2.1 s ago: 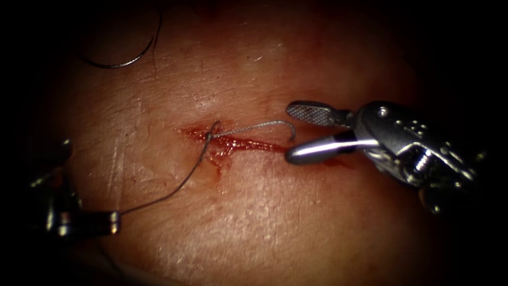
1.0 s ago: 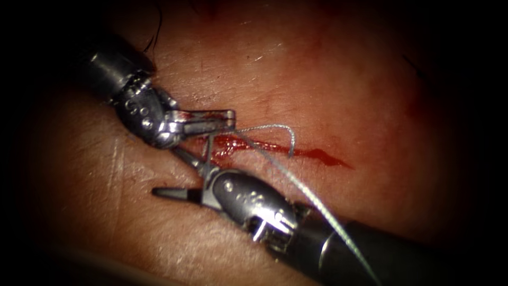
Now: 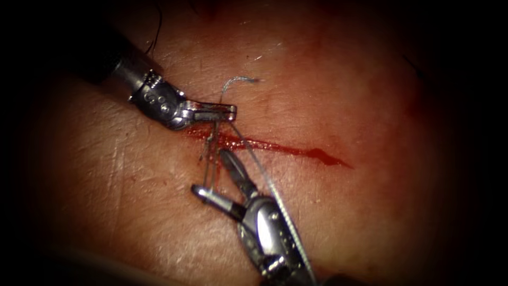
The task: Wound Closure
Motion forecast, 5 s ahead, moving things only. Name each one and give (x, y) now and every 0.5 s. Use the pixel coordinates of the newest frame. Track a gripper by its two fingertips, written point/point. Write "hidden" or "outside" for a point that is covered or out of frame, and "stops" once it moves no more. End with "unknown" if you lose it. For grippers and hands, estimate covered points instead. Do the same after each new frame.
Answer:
braided suture thread: (246, 155) (242, 155) (214, 191) (213, 192) (212, 192) (209, 194) (201, 198) (194, 195) (194, 176) (201, 156) (209, 148)
curved suture needle: (118, 59) hidden (108, 65) stops
left gripper: (236, 108)/(236, 118) (225, 103)/(225, 113) (123, 86)/(98, 185) (83, 195)/(52, 274) (223, 226)/(198, 285) (264, 221)/(248, 280) (266, 245)/(266, 257) (237, 228)/(237, 241) (213, 148)/(210, 164) (201, 63)/(199, 78) (204, 31)/(203, 43)
right gripper: (222, 151)/(193, 188) (220, 143)/(190, 184) (251, 176)/(225, 217) (240, 191)/(217, 234) (239, 188)/(217, 232) (238, 189)/(217, 231) (241, 182)/(216, 225) (252, 144)/(224, 191) (140, 112)/(124, 161) (98, 157)/(99, 207) (107, 187)/(120, 237)

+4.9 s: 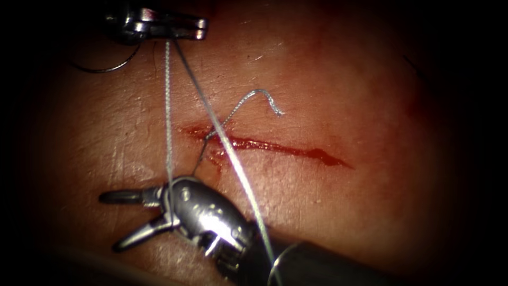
braided suture thread: (210, 147) (202, 151) (194, 155) (206, 158) (224, 162) (226, 159) (225, 159) (222, 159) (222, 157) (222, 145) (222, 133)
left gripper: (207, 24)/(206, 36) (192, 60)/(191, 71) (178, 96)/(176, 106) (191, 129)/(190, 139) (217, 150)/(216, 160) (224, 153)/(223, 163) (220, 158)/(220, 169) (216, 161)/(215, 171) (217, 163)/(217, 173) outside outside
right gripper: (99, 198)/(114, 248) (140, 144)/(142, 192) (181, 91)/(171, 137) (230, 77)/(217, 109) (261, 96)/(243, 113) (293, 109)/(273, 118) (280, 95)/(254, 103) (272, 82)/(247, 91) (262, 90)/(257, 94) (241, 123)/(236, 127) (220, 155)/(216, 160)

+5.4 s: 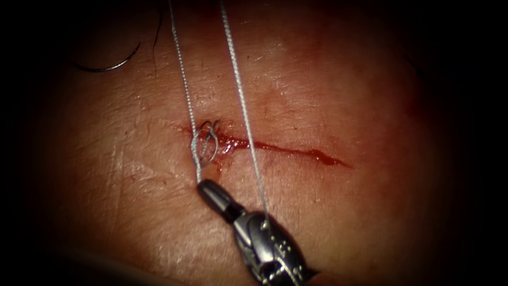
braided suture thread: (222, 123) (250, 123) (270, 127) (266, 127) (266, 127) (262, 127) (261, 127) (263, 127) (267, 127) (269, 127) (273, 126)
right gripper: (203, 181)/(199, 186) (186, 207)/(182, 212) (183, 249)/(179, 255) (225, 182)/(198, 215) (229, 160)/(205, 189) (217, 168)/(194, 195) (199, 197)/(192, 209) (189, 208)/(188, 213) (202, 212)/(197, 224) (239, 224)/(228, 253) (250, 206)/(234, 243)

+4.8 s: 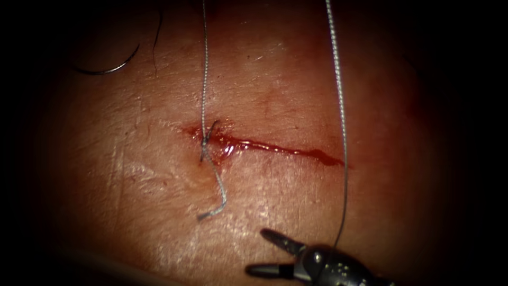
braided suture thread: (270, 127) (277, 125) (284, 124) (292, 123) (294, 123) (302, 121) (302, 118) (261, 110) (242, 105) (304, 96) (294, 98)
left gripper: outside outside outside outside outside outside outside outside outside (203, 90)/(203, 144) (225, 136)/(231, 180)
right gripper: (262, 232)/(246, 270) (233, 166)/(216, 203) (204, 101)/(186, 135) (175, 84)/(158, 119) (155, 83)/(137, 120) (148, 96)/(138, 118) (158, 104)/(153, 118) (230, 95)/(215, 132) (317, 124)/(304, 159) (318, 141)/(305, 176) (311, 144)/(297, 181)

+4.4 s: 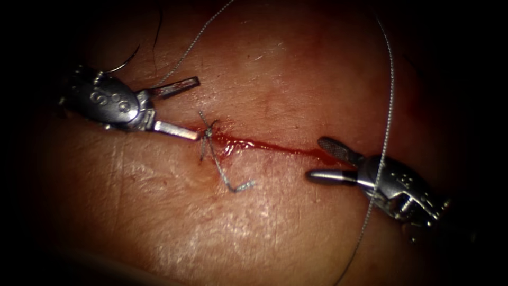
braided suture thread: (306, 95) (296, 97) (286, 99) (286, 99) (287, 99) (277, 99) (245, 99) (221, 99) (214, 99) (222, 100) (242, 102)
left gripper: (198, 81)/(198, 137) (220, 127)/(225, 173) (242, 172)/(252, 210) (248, 187)/(252, 205) (233, 183)/(234, 190) (199, 156)/(200, 165) (189, 145)/(190, 154) (191, 144)/(193, 153) (192, 145)/(194, 154) (175, 140)/(177, 149) (131, 125)/(133, 133)
right gripper: (319, 141)/(306, 176) (312, 144)/(298, 180) (305, 147)/(291, 184) (303, 149)/(289, 187) (282, 158)/(272, 197) (234, 156)/(229, 199) (192, 131)/(187, 176) (165, 121)/(162, 164) (151, 122)/(150, 158) (163, 132)/(161, 164) (208, 147)/(203, 189)

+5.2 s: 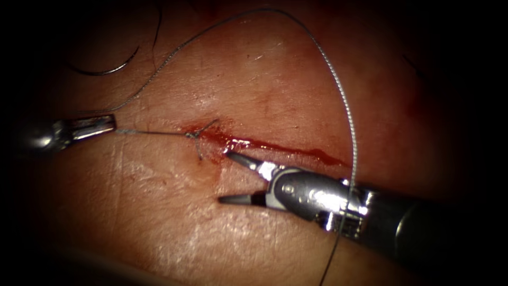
braided suture thread: (250, 103) (243, 106) (230, 107) (210, 105) (190, 103) (188, 103) (194, 104) (211, 106) (217, 109) stops
curved suture needle: (106, 67) (106, 67) (106, 67) (106, 67) (106, 67) (106, 67) (106, 67) (106, 67) (105, 70) (103, 76) (102, 78)
left gripper: (113, 118)/(115, 127) (127, 128)/(129, 137) (135, 133)/(138, 143) (137, 133)/(139, 142) (138, 132)/(141, 141) (142, 134)/(144, 143) (131, 132)/(133, 142) (98, 126)/(100, 135) (94, 136)/(100, 168) (87, 159)/(95, 223) (55, 146)/(47, 212)
right gripper: (226, 153)/(219, 199) (214, 142)/(207, 187) (194, 132)/(188, 176) (163, 122)/(158, 166) (133, 112)/(129, 155) (125, 119)/(123, 140) (147, 131)/(145, 147) (216, 148)/(209, 187) (270, 162)/(260, 210) (308, 171)/(297, 218) (322, 168)/(310, 216)

